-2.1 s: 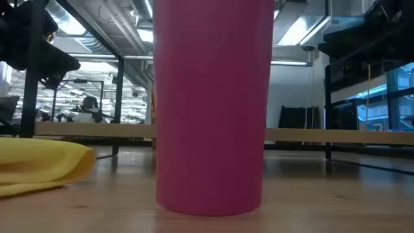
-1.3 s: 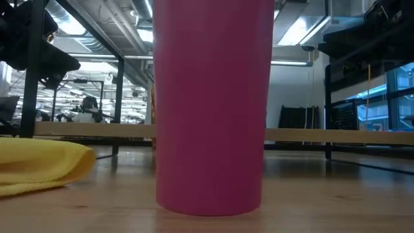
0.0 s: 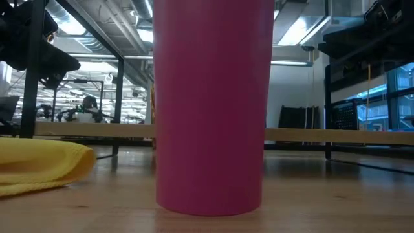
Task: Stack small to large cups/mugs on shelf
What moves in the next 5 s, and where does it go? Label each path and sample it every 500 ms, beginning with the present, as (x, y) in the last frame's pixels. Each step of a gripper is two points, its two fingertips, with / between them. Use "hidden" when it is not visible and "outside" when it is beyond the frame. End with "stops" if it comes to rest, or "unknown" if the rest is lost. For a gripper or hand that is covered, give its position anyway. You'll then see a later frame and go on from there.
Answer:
robot's left gripper: (80, 67)/(78, 65) (89, 62)/(88, 60) outside outside outside outside stops
robot's right gripper: (322, 38)/(317, 45) (327, 12)/(321, 21) outside outside outside outside outside outside outside outside outside

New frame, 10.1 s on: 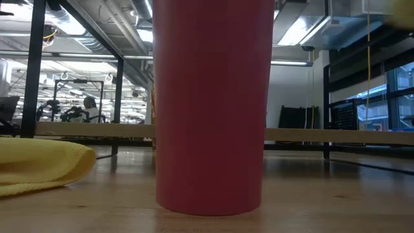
yellow mug: (411, 3) (321, 28) (317, 71) (321, 92) (323, 97) stops
robot's right gripper: outside (335, 32)/(336, 33) (320, 84)/(321, 84) (327, 88)/(331, 88) (314, 80)/(324, 80) (278, 43)/(283, 46) (278, 49)/(279, 50) (280, 64)/(280, 64) (278, 63)/(278, 63) (287, 69)/(287, 69) (280, 67)/(280, 67)

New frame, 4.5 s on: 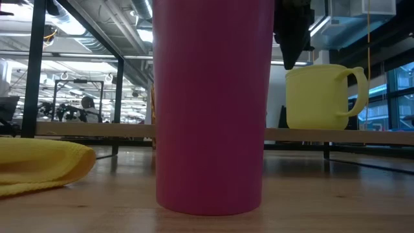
yellow mug: (323, 97) (323, 97) (323, 97) (327, 97) (330, 96) stops
robot's right gripper: (287, 69)/(287, 69) (280, 67)/(280, 67) (259, 66)/(259, 66) (277, 91)/(277, 91) (280, 95)/(280, 95) (287, 95)/(287, 95) (247, 72)/(248, 74) (228, 54)/(230, 58) (236, 54)/(239, 57) (225, 65)/(230, 68) (227, 80)/(233, 82)

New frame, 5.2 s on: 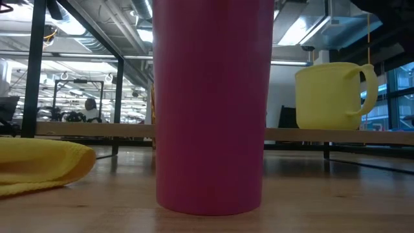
robot's right gripper: (221, 78)/(230, 81) (229, 101)/(238, 102) (230, 111)/(240, 112) (231, 112)/(233, 112) (233, 111)/(233, 111) (231, 73)/(231, 73) (234, 33)/(235, 35) (241, 34)/(241, 37) (225, 35)/(226, 37) (224, 37)/(224, 39) (238, 34)/(239, 36)

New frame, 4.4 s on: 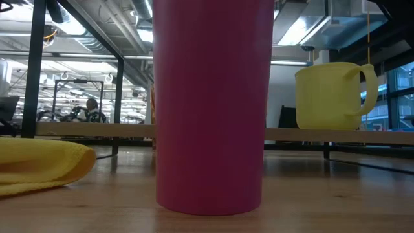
pale pink bubble mug: hidden hidden hidden (254, 74) (260, 78) (264, 82) (265, 86) stops
robot's right gripper: (224, 37)/(224, 39) (237, 37)/(238, 39) (238, 38)/(238, 40) (255, 45)/(255, 48) (258, 48)/(259, 51) (261, 48)/(261, 51) (264, 50)/(264, 55) (267, 50)/(267, 55) outside outside outside

